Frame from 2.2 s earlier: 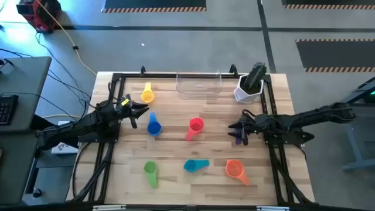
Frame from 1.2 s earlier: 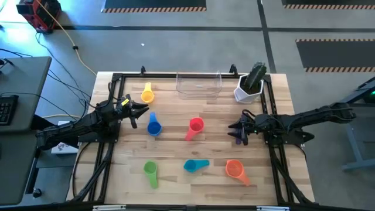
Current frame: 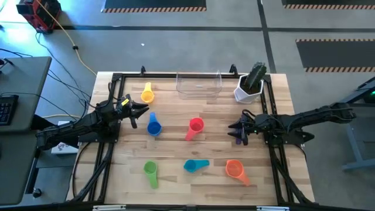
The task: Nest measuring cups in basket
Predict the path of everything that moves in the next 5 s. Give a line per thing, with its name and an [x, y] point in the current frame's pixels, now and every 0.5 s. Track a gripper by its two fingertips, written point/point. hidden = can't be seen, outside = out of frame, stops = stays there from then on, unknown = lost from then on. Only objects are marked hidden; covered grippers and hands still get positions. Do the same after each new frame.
robot's left gripper: [149, 106]/[149, 108] [149, 106]/[149, 108] [149, 106]/[149, 108] [148, 105]/[149, 107] [148, 104]/[149, 106] [147, 101]/[148, 102] [142, 94]/[142, 96] [147, 86]/[148, 89] [163, 86]/[164, 89] [178, 99]/[179, 102] [184, 112]/[186, 114]
robot's right gripper: [227, 134]/[228, 128] [227, 134]/[228, 128] [227, 134]/[228, 128] [227, 134]/[228, 128] [227, 134]/[228, 128] [226, 130]/[227, 124] [227, 122]/[226, 116] [234, 113]/[231, 107] [239, 107]/[234, 101] [236, 109]/[232, 102] [234, 110]/[231, 103]

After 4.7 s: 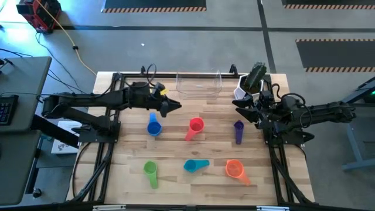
red measuring cup: [195, 128] [195, 128] [195, 128] [195, 128] [195, 128] [195, 128] [195, 127] [194, 127] [194, 127] [200, 131] [198, 140]
robot's left gripper: [181, 104]/[182, 107] [185, 116]/[188, 117] [187, 118]/[190, 119] [188, 121]/[191, 122] [189, 122]/[192, 123] [189, 122]/[192, 123] [190, 122]/[193, 123] [191, 122]/[193, 123] [193, 123]/[193, 123] [202, 127]/[202, 127] [197, 136]/[197, 136]
robot's right gripper: [236, 109]/[232, 102] [233, 111]/[230, 105] [230, 113]/[228, 108] stops

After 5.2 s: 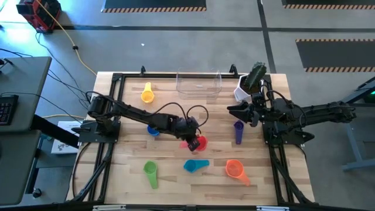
robot's left gripper: [197, 136]/[197, 137] [195, 142]/[195, 142] [196, 138]/[197, 139] [198, 137]/[199, 139] [198, 136]/[199, 137] [201, 133]/[203, 134] [195, 120]/[197, 121] [180, 111]/[181, 114] [175, 111]/[176, 114] stops
robot's right gripper: [229, 111]/[227, 108] [228, 112]/[226, 109] [228, 112]/[226, 109] [228, 112]/[226, 109] [229, 112]/[227, 109] [233, 112]/[229, 109] [223, 122]/[223, 117] [207, 138]/[212, 138] [204, 148]/[210, 149] stops

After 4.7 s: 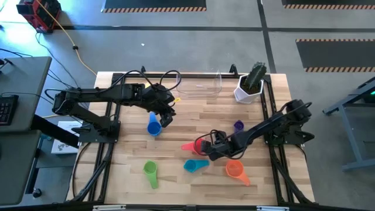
red measuring cup: [197, 147] [198, 147] [199, 148] [206, 147] [218, 150] [230, 160] [237, 168] [238, 171] stops
robot's right gripper: [204, 150]/[211, 151] [206, 148]/[209, 149] [206, 147]/[207, 147] [211, 141]/[212, 141] [220, 140]/[220, 139] [227, 152]/[227, 151] [230, 159]/[230, 158] [231, 164]/[231, 163] [232, 164]/[232, 162] [232, 164]/[230, 161] [230, 161]/[229, 158]

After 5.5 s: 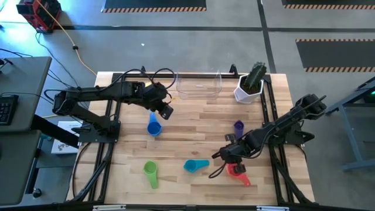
blue measuring cup: [154, 125] [154, 125] [154, 125] [154, 125] [154, 125] [159, 126] [169, 126] [175, 129] [173, 142] stops
robot's left gripper: [166, 107]/[169, 109] [154, 111]/[157, 113] [144, 122]/[148, 124] [146, 127]/[150, 128] [147, 127]/[151, 128] [152, 128]/[153, 128] [169, 122]/[169, 123] [175, 123]/[175, 123] [173, 135]/[172, 135] stops
robot's right gripper: [227, 159]/[226, 155] [218, 149]/[218, 146] [211, 141]/[212, 138] [211, 141]/[212, 138] [211, 141]/[212, 138] [211, 139]/[211, 136] [206, 132]/[208, 129] [206, 124]/[208, 122] stops

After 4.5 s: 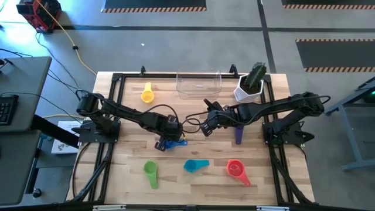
robot's left gripper: [172, 136]/[172, 136] [173, 135]/[172, 136] [172, 135]/[171, 138] [170, 133]/[169, 136] [167, 129]/[167, 132] [167, 127]/[167, 130] [160, 120]/[160, 123] [142, 114]/[143, 117] [130, 104]/[132, 106] stops
robot's right gripper: [205, 121]/[207, 119] [205, 121]/[207, 119] [205, 122]/[207, 120] [205, 122]/[207, 120] [205, 123]/[207, 121] [205, 125]/[207, 123] [204, 126]/[206, 124] [191, 125]/[192, 122] [181, 115]/[183, 110] [172, 109]/[173, 103] [163, 128]/[165, 122]

